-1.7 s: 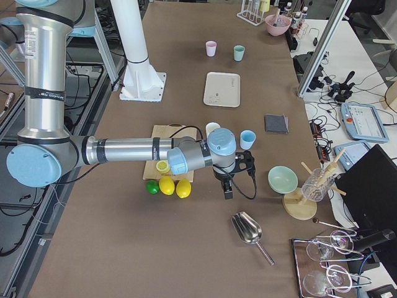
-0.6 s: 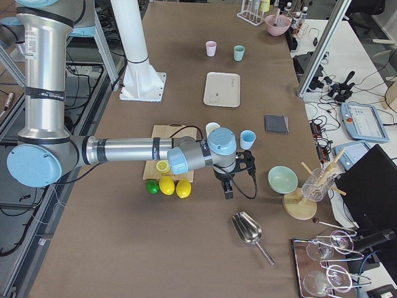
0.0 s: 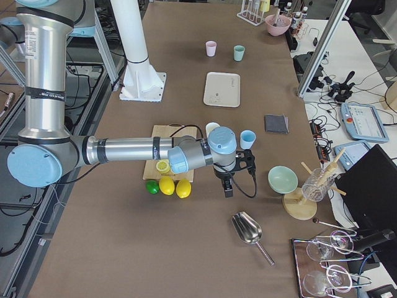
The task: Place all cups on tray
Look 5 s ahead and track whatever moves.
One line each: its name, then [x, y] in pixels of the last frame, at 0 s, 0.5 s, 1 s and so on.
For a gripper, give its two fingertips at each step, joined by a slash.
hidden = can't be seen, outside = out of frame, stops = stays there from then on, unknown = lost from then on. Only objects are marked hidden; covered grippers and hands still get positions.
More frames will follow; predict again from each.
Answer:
pink cup: [211, 48] [211, 48] [211, 48] [211, 48] [211, 48] [212, 49] [213, 50] [214, 52] [218, 60] hidden hidden
cream cup: [213, 132] [213, 132] [213, 132] [213, 132] [213, 132] [213, 132] [212, 132] [213, 129] [216, 114] [217, 104] [216, 100]
robot's left gripper: outside outside/[221, 4] [218, 14]/[218, 19] [214, 28]/[214, 33] [212, 36]/[212, 41] [212, 42]/[212, 43] [213, 43]/[213, 43] [214, 43]/[214, 44] [219, 50]/[219, 50] [218, 64]/[218, 64] [218, 68]/[218, 68]
robot's right gripper: [224, 173]/[228, 193] [224, 154]/[226, 173] [220, 133]/[221, 150] [218, 126]/[219, 142] [218, 126]/[219, 141] [219, 126]/[220, 141] [216, 128]/[218, 141] [215, 131]/[216, 138] [220, 119]/[220, 120] [218, 97]/[218, 97] [214, 92]/[214, 93]

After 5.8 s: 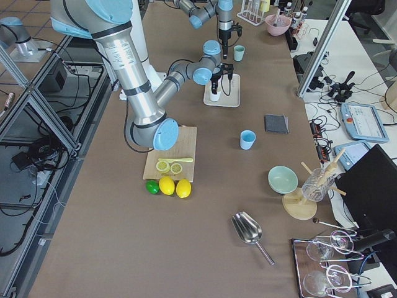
green cup: [239, 53] hidden hidden [239, 53] [238, 53] [237, 56] [237, 61] [232, 68] [229, 73] hidden hidden
blue cup: [247, 140] [247, 140] [247, 140] [247, 140] [247, 140] [247, 140] [247, 139] [243, 122] [240, 108] [235, 100] [230, 92]
robot's left gripper: [228, 46]/[228, 52] [240, 30]/[239, 38] [242, 35]/[242, 43] [241, 42]/[240, 47] [237, 47]/[237, 48] [239, 47]/[239, 48] [236, 56]/[236, 56] [230, 65]/[230, 65] [229, 68]/[229, 69] [233, 61]/[233, 67] [234, 54]/[235, 61]
robot's right gripper: [219, 84]/[218, 93] [233, 93]/[233, 107] [243, 111]/[244, 125] [250, 122]/[253, 138] [249, 132]/[252, 147] [244, 136]/[247, 150] [246, 142]/[249, 153] [248, 130]/[248, 131] [235, 102]/[235, 102] [228, 94]/[228, 94] [231, 91]/[230, 93]

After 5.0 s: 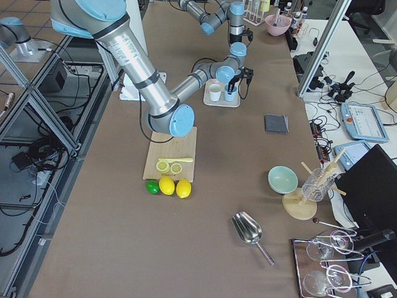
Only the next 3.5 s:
robot's left gripper: [234, 55]/[235, 62] [234, 36]/[234, 44] [236, 13]/[234, 20] [229, 0]/[225, 6] outside/[222, 4] outside/[223, 1] stops
robot's right gripper: [230, 92]/[230, 93] [240, 92]/[238, 105] [243, 131]/[244, 147] [237, 167]/[241, 186] [232, 177]/[235, 198] stops

